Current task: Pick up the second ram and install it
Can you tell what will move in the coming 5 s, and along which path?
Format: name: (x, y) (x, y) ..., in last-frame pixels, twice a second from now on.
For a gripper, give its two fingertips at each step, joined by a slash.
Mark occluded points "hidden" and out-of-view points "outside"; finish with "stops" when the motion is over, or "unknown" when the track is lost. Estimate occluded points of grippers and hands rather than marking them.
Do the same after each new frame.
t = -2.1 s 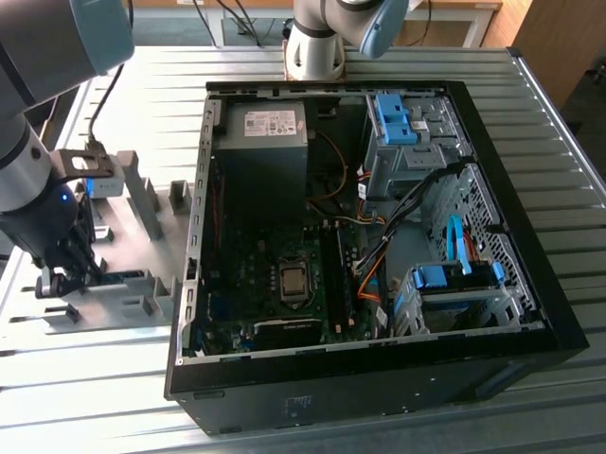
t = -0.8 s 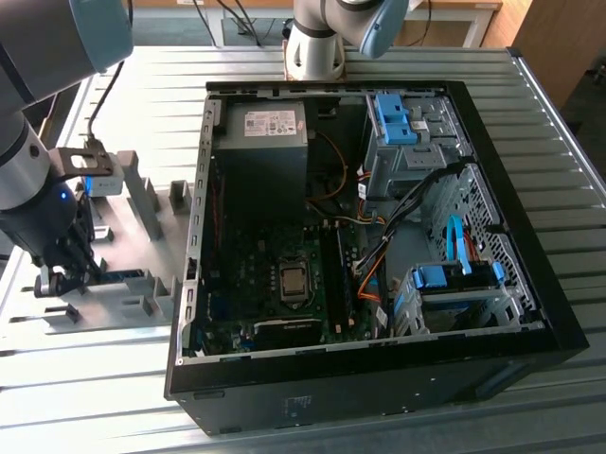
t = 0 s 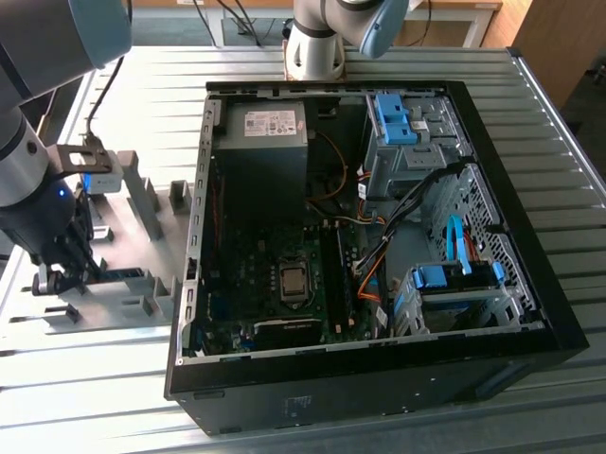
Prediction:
green RAM stick: (101, 276) (101, 275) (100, 275) (100, 274) (100, 274) (99, 272) (97, 270) (96, 268) stops
black two-finger gripper: (98, 278)/(99, 274) (97, 277)/(99, 274) (97, 277)/(98, 273) (96, 276)/(98, 272) (96, 275)/(98, 272) (95, 274)/(96, 270) (93, 272)/(95, 268) (91, 270)/(93, 266) stops

